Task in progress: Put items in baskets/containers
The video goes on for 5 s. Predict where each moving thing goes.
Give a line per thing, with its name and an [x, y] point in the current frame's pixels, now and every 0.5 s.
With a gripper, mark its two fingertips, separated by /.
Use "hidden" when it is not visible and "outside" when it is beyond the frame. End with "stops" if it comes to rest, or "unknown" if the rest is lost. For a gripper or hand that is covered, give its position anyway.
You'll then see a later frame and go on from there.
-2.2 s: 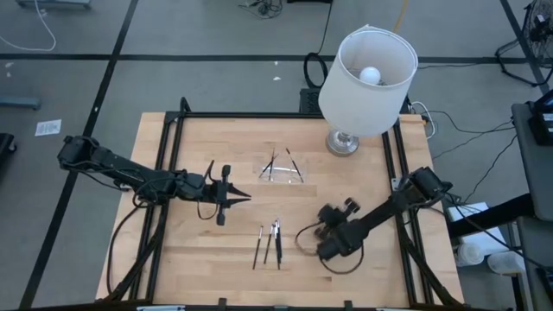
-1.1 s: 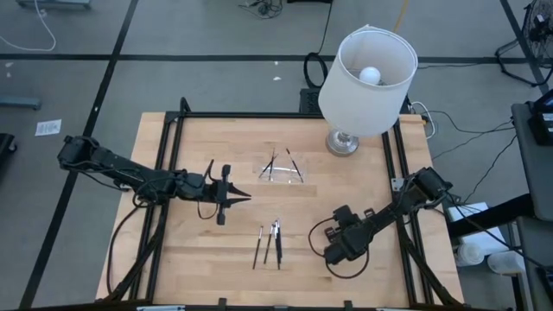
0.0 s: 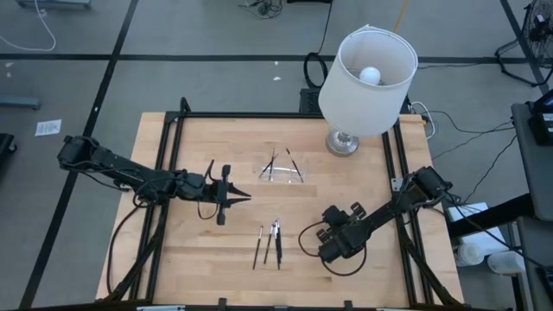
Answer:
robot's right gripper: [332, 217]/[332, 217] [322, 223]/[322, 223] [353, 219]/[353, 219] [346, 214]/[346, 214] [336, 212]/[336, 212] [329, 214]/[329, 214] [317, 224]/[317, 224] [314, 242]/[314, 242] [319, 251]/[319, 251] [327, 259]/[327, 259] [344, 261]/[344, 261]

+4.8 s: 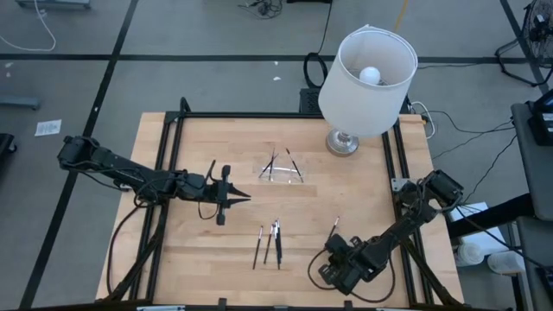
robot's right gripper: [339, 262]/[339, 262] [353, 243]/[353, 243] [340, 224]/[340, 224] [332, 220]/[332, 220] [320, 221]/[320, 221] [319, 220]/[319, 220] [312, 232]/[312, 232] [317, 235]/[318, 233] [320, 238]/[328, 228] [322, 236]/[328, 227] [327, 235]/[332, 228]

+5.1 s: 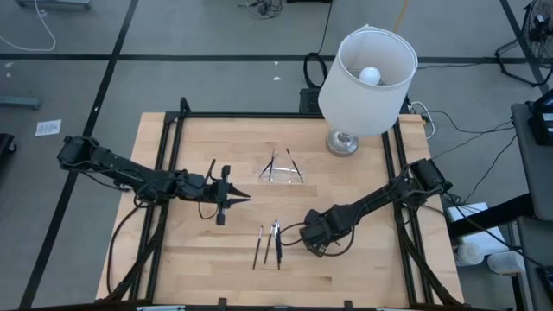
thin black makeup brush: hidden hidden [304, 206] [306, 203] [303, 194] [296, 184] [293, 170] [296, 166] stops
robot's left gripper: [250, 197]/[250, 199] [250, 197]/[250, 199] [251, 197]/[250, 199] [250, 196]/[250, 199] [251, 195]/[251, 198] [253, 191]/[253, 193] [255, 172]/[255, 175] stops
robot's right gripper: [329, 234]/[333, 228] [331, 227]/[331, 227] [310, 207]/[310, 207] [302, 206]/[302, 206] [305, 195]/[305, 195] [292, 178]/[292, 178] [293, 163]/[293, 163] [294, 158]/[294, 158] [292, 162]/[293, 162] stops

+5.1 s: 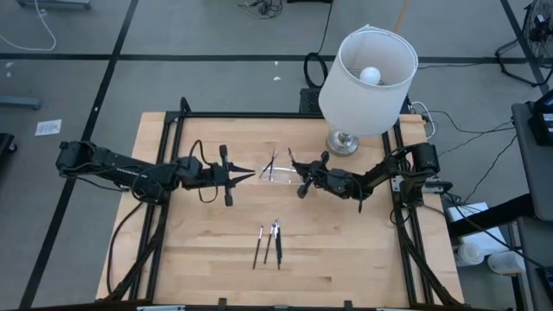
robot's left gripper: [255, 171]/[255, 174] [255, 171]/[255, 174] [255, 171]/[255, 174] [254, 173]/[255, 176] [253, 190]/[253, 193] [250, 204]/[250, 207] stops
robot's right gripper: [293, 163]/[293, 163] [290, 165]/[290, 164] [289, 166]/[290, 165] [285, 175]/[286, 171] [277, 212]/[278, 207] [276, 244]/[276, 243] stops

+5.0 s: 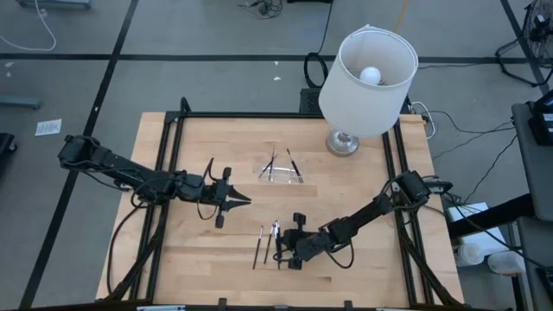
black makeup brush with silver ferrule: [280, 241] [282, 240] [295, 236] hidden hidden hidden hidden hidden [287, 212] [273, 183] [260, 164]
robot's left gripper: [251, 200]/[250, 203] [251, 200]/[250, 203] [251, 200]/[250, 203] [250, 200]/[250, 203] [250, 200]/[250, 202] [250, 200]/[250, 203] [250, 200]/[250, 203] [250, 200]/[250, 202] [250, 200]/[249, 203] [238, 211]/[237, 213] [238, 211]/[237, 213]
robot's right gripper: [277, 241]/[277, 241] [280, 240]/[280, 240] [274, 243]/[274, 243] [312, 236]/[314, 234] [325, 219]/[337, 209] [332, 222]/[341, 214] [332, 224]/[333, 223] [319, 217]/[319, 217] [285, 209]/[285, 209] [276, 180]/[276, 180] [258, 156]/[258, 156]

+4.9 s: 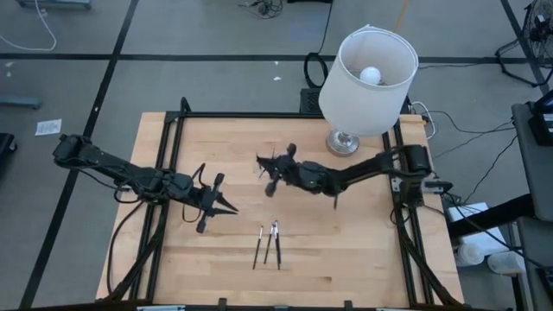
robot's left gripper: [238, 211]/[237, 213] [238, 211]/[237, 213] [238, 210]/[237, 213] [238, 209]/[238, 212] [239, 209]/[238, 212] [247, 196]/[247, 199] [245, 182]/[245, 184] [244, 180]/[244, 182] [243, 177]/[243, 179] [243, 177]/[244, 179] [245, 171]/[246, 173]
robot's right gripper: [258, 158]/[258, 158] [261, 154]/[261, 154] [260, 160]/[260, 160] [259, 162]/[261, 159] [257, 164]/[259, 160] [293, 181]/[293, 181] [307, 178]/[307, 178] [313, 179]/[313, 179] [307, 178]/[307, 178] [309, 174]/[309, 174] [315, 170]/[315, 170]

